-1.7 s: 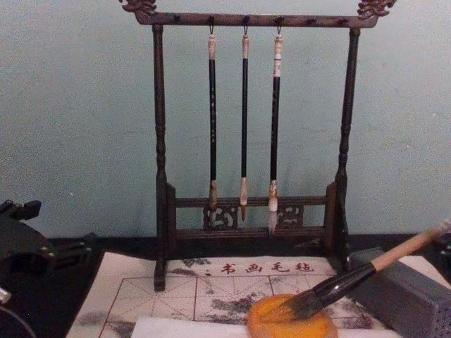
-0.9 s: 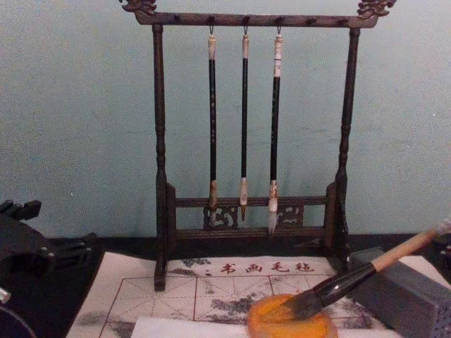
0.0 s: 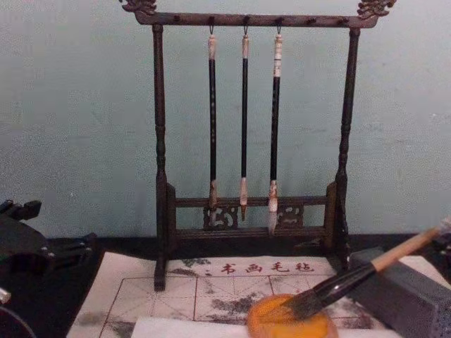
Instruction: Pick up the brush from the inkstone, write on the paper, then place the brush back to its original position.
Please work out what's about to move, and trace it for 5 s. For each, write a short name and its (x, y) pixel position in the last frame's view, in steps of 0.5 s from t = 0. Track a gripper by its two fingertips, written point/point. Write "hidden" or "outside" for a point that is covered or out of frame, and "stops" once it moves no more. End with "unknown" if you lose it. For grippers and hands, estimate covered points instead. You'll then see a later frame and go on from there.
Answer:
right gripper: outside outside outside (436, 219)/(447, 267) (417, 213)/(433, 261) (406, 210)/(422, 256) (405, 207)/(421, 254) (406, 207)/(421, 254) (406, 209)/(421, 254) (409, 215)/(421, 251) (414, 224)/(420, 243)

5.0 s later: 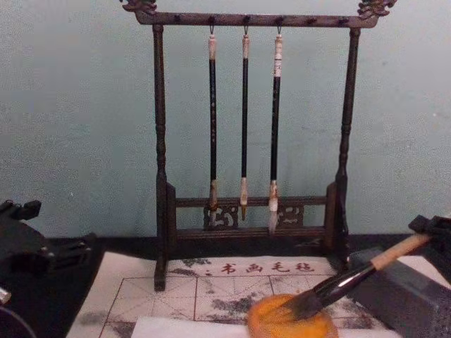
large calligraphy brush with wooden handle: (355, 275) (357, 273) (358, 270) (369, 237) (369, 217) (373, 240) (376, 261) (373, 280) (367, 297) (363, 310) (372, 311)
right gripper: (414, 224)/(420, 243) (416, 222)/(422, 239) (418, 220)/(424, 236) (433, 195)/(438, 211) (435, 166)/(440, 184) (433, 172)/(437, 188) (429, 179)/(433, 195) (421, 192)/(424, 207) (410, 207)/(414, 221) (403, 218)/(408, 232) (409, 218)/(413, 232)

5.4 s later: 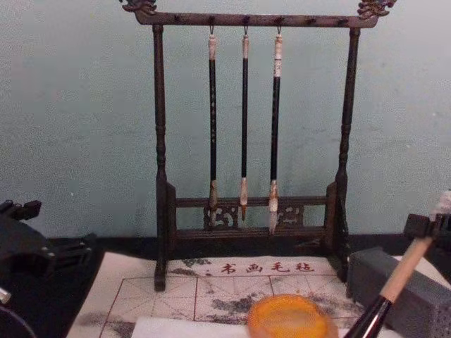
large calligraphy brush with wooden handle: (374, 318) (375, 332) (392, 324) (408, 312) (416, 296) (405, 277) (394, 258) (383, 244) (370, 251) (363, 262) (362, 267)
right gripper: (410, 225)/(414, 238) (414, 243)/(418, 256) (431, 238)/(435, 252) (444, 228)/(448, 243) (450, 213)/(450, 228) (449, 203)/(450, 219) (447, 193)/(450, 209) (443, 187)/(448, 203) (429, 194)/(434, 209) (419, 204)/(425, 220) (417, 210)/(423, 226)

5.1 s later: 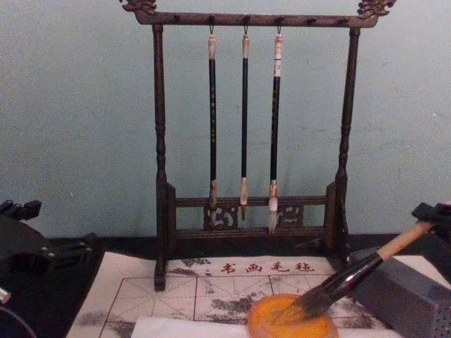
right gripper: (417, 211)/(423, 227) (417, 213)/(423, 229) (416, 211)/(423, 231) (412, 204)/(424, 238) (410, 196)/(427, 243) (414, 193)/(431, 241) outside outside outside outside outside

